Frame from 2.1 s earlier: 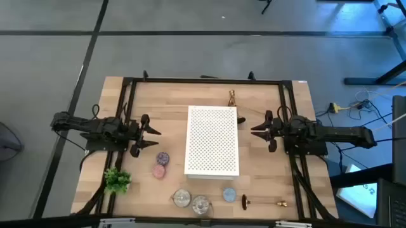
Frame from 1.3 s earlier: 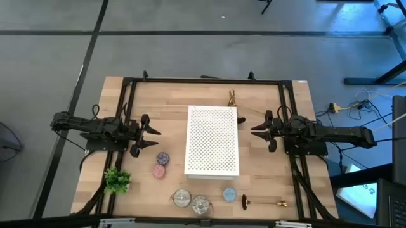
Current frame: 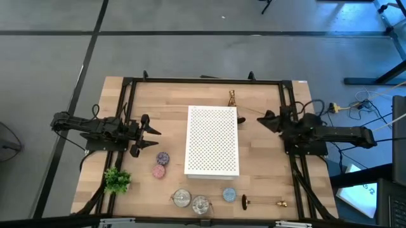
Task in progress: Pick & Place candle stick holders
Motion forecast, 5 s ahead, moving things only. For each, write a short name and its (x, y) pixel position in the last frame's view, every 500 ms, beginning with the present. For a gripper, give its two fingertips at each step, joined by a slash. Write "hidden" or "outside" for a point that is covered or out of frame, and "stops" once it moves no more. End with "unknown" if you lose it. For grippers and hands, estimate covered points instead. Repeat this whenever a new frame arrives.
robot's left gripper: (161, 135)/(159, 143) (160, 120)/(161, 128) (140, 91)/(143, 97) (140, 91)/(135, 90) (135, 86)/(129, 86) (156, 89)/(155, 94) (155, 81)/(156, 86) (161, 82)/(162, 86) (165, 84)/(167, 87) (167, 82)/(168, 85) (169, 85)/(170, 88)
robot's right gripper: (259, 120)/(257, 119) (267, 110)/(265, 109) (273, 99)/(270, 98) (274, 99)/(269, 98) (275, 98)/(269, 98) (276, 99)/(270, 97) (278, 96)/(277, 88) (258, 108)/(265, 102) (262, 110)/(271, 109) (258, 107)/(267, 105) (256, 109)/(264, 104)

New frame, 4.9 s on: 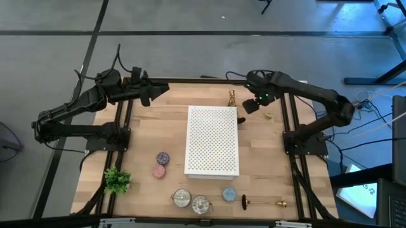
brass candlestick holder: (249, 109) (249, 109) (250, 106) (250, 103) (251, 100) (250, 103) (250, 106) (251, 108) (252, 101) (251, 73) (242, 50)
brass candlestick holder: (236, 108) (236, 108) (236, 107) (237, 106) (237, 106) (237, 106) (237, 106) (238, 107) (251, 111) (267, 118) (276, 123)
robot's left gripper: (169, 84)/(170, 88) (169, 85)/(170, 87) (169, 86)/(170, 89) (169, 86)/(170, 89) (169, 86)/(170, 89) (170, 88)/(170, 91) (170, 88)/(170, 91) (170, 88)/(170, 91) (170, 89)/(170, 93) (170, 89)/(170, 92) (182, 84)/(174, 86)
robot's right gripper: (254, 108)/(262, 104) (252, 111)/(258, 105) (257, 118)/(263, 113) (252, 119)/(258, 115) (247, 104)/(254, 100) (255, 101)/(261, 96) (261, 114)/(266, 108) (260, 117)/(263, 114) (261, 115)/(261, 114) (249, 89)/(250, 89) (233, 64)/(233, 64)

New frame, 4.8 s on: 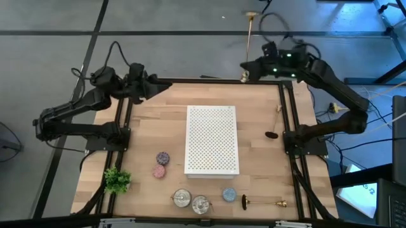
brass candlestick holder: (249, 44) (233, 60) (218, 96) (211, 116) (207, 124) (206, 125) (208, 119) (210, 111) (213, 102) (218, 92) (219, 87)
brass candlestick holder: (275, 122) (277, 124) (276, 123) (274, 123) (272, 122) (270, 122) (268, 121) (265, 119) (262, 118) (258, 115) (254, 113)
robot's left gripper: (173, 83)/(169, 86) (199, 92)/(192, 90) (198, 106)/(194, 98) (203, 118)/(204, 110) (214, 120)/(214, 112) (215, 125)/(215, 120) (215, 122)/(215, 122) (215, 113)/(215, 112) (215, 100)/(215, 99) (221, 90)/(221, 90) (225, 88)/(225, 88)
robot's right gripper: (240, 65)/(240, 65) (225, 81)/(226, 80) (226, 86)/(226, 85) (223, 97)/(223, 96) (216, 103)/(216, 102) (217, 105)/(217, 105) (218, 106)/(217, 105) (211, 102)/(214, 91) (227, 96)/(239, 81) (243, 106)/(246, 94) (246, 116)/(245, 108)

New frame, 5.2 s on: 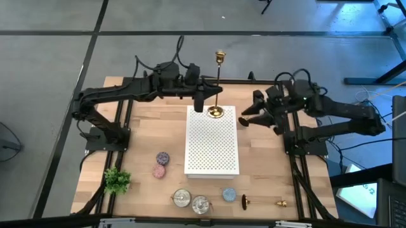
brass candlestick holder: (218, 86) (215, 90) (214, 93) (216, 99) (220, 104) (219, 118) (216, 125) (218, 130) stops
brass candlestick holder: (252, 111) (249, 109) (245, 105) (241, 100) (238, 96) (236, 92) (235, 89) (235, 88) (235, 89) (236, 92) (238, 95)
robot's left gripper: (222, 90)/(222, 90) (218, 90)/(218, 91) (219, 97)/(219, 97) (220, 99)/(221, 100) (225, 104)/(225, 104) (224, 120)/(224, 120) (220, 125)/(220, 126) (221, 130)/(221, 131) (221, 129)/(221, 130) (219, 129)/(220, 130) (216, 128)/(218, 131)
robot's right gripper: (245, 120)/(241, 113) (240, 111)/(238, 106) (250, 125)/(244, 117) (253, 131)/(247, 124) stops

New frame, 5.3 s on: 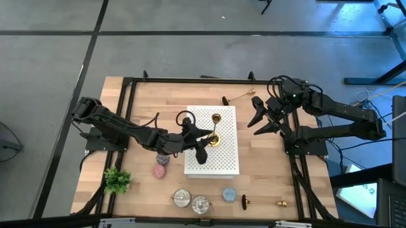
brass candlestick holder: (239, 97) (241, 101) (244, 104) (247, 107) (250, 110) (253, 112) stops
robot's left gripper: (213, 132)/(216, 137) (201, 132)/(203, 137) (203, 135)/(203, 135) (205, 134)/(205, 134) (189, 115)/(189, 115) (180, 105)/(181, 106) (179, 107)/(179, 107) (179, 107)/(179, 107) (178, 109)/(178, 109) (163, 114)/(163, 114) (153, 135)/(153, 135)
robot's right gripper: (253, 134)/(247, 127) (253, 135)/(248, 128) (253, 135)/(248, 128) (253, 135)/(248, 129) (252, 136)/(248, 131) (245, 133)/(245, 132) (263, 120)/(267, 122) (259, 115)/(269, 118) (258, 112)/(266, 114) (254, 115)/(262, 116) (253, 126)/(261, 125)

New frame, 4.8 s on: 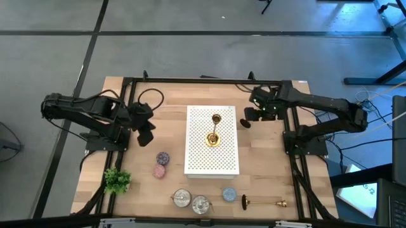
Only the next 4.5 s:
brass candlestick holder: (254, 113) (252, 111) (249, 110) (247, 107) (244, 104) (242, 102) (240, 99) (239, 97) (238, 95) (237, 94)
robot's left gripper: (155, 128)/(155, 128) (154, 136)/(155, 139) (155, 153)/(157, 160) (157, 153)/(162, 161) (163, 157)/(170, 164) (158, 154)/(166, 162) (157, 153)/(167, 162) (156, 158)/(167, 168) (161, 156)/(171, 166) (162, 157)/(170, 165)
robot's right gripper: (253, 121)/(261, 121) (254, 133)/(261, 131) (253, 139)/(260, 137) (255, 146)/(261, 142) (255, 148)/(261, 144) (256, 150)/(262, 146) (253, 150)/(259, 146) stops

